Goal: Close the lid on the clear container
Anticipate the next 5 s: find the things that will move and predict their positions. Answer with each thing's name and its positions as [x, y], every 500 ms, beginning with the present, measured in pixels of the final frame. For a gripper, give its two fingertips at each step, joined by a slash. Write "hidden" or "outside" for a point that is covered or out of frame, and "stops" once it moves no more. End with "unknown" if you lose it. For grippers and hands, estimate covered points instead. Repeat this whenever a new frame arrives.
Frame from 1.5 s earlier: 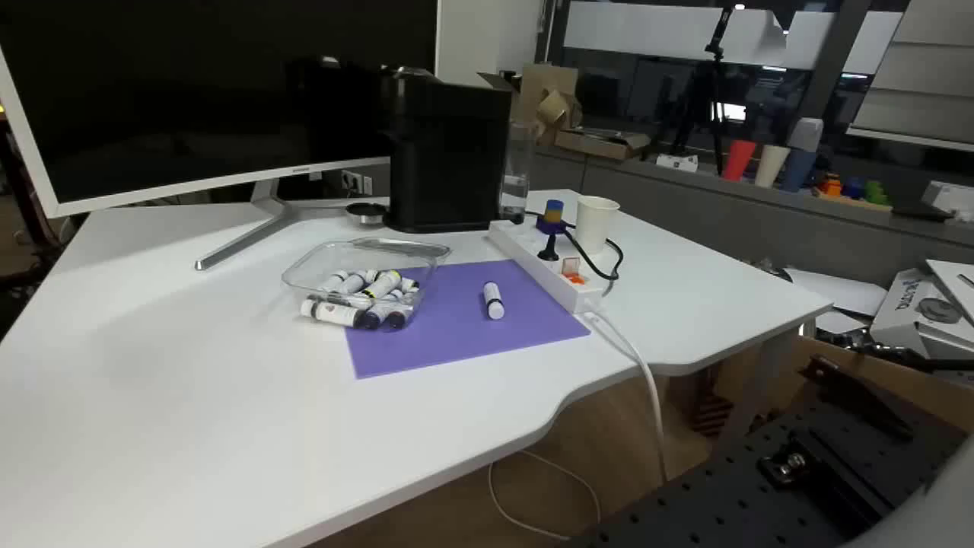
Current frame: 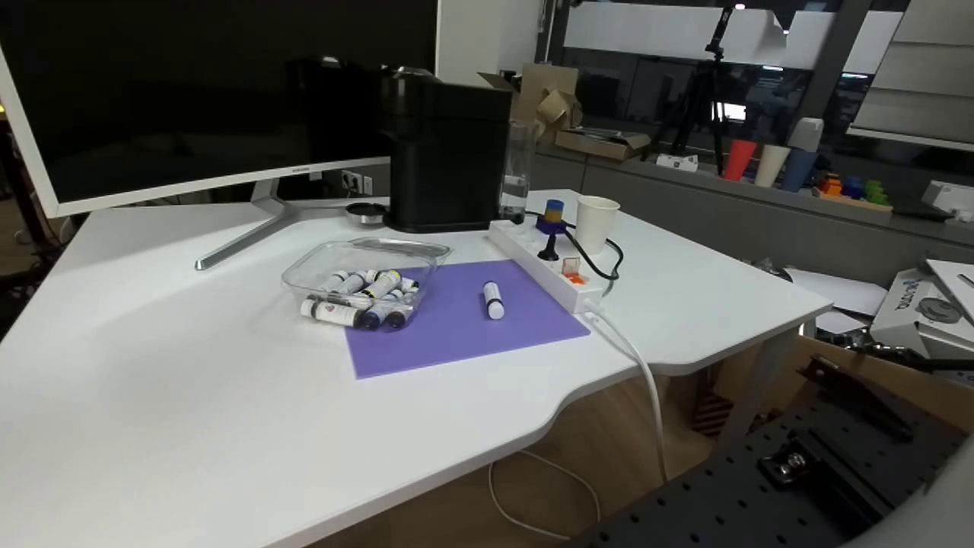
black two-finger gripper: outside [455, 43]/[514, 88] [447, 56]/[508, 100] [452, 89]/[504, 136] [464, 158]/[505, 200] [450, 185]/[489, 224] [431, 206]/[471, 242] [414, 226]/[454, 260] [417, 238]/[459, 272] [405, 236]/[449, 270] [390, 223]/[433, 261]

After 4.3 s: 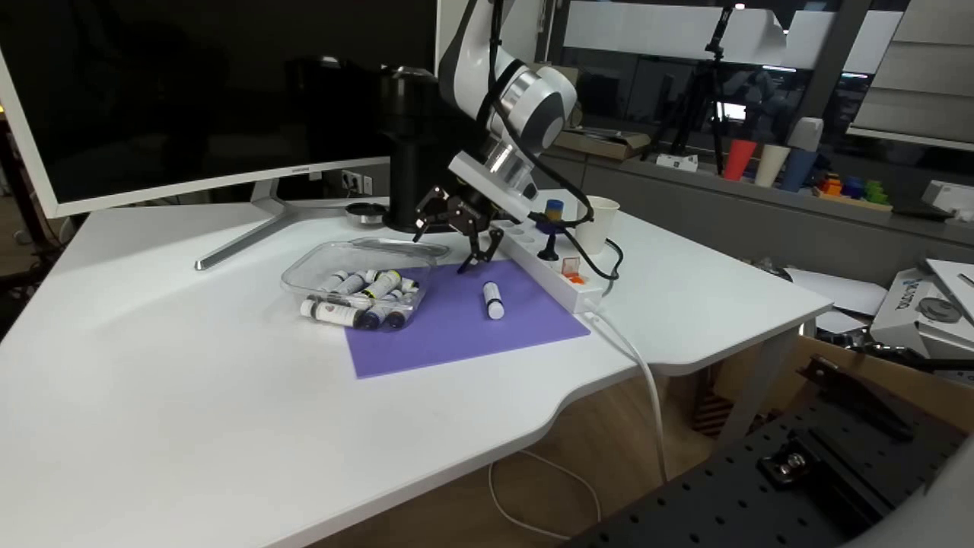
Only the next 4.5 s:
clear plastic hinged lid: [393, 256] [391, 254] [386, 238] [380, 220] [372, 204] [353, 193] [352, 194] [356, 204] [352, 258] [352, 268]
black two-finger gripper: [414, 241]/[458, 272] [395, 231]/[440, 267] [384, 214]/[426, 254] [373, 198]/[413, 241] [361, 184]/[400, 229] [345, 174]/[390, 218] [347, 168]/[399, 208] [354, 189]/[411, 217] [384, 227]/[438, 243] [381, 228]/[444, 237]

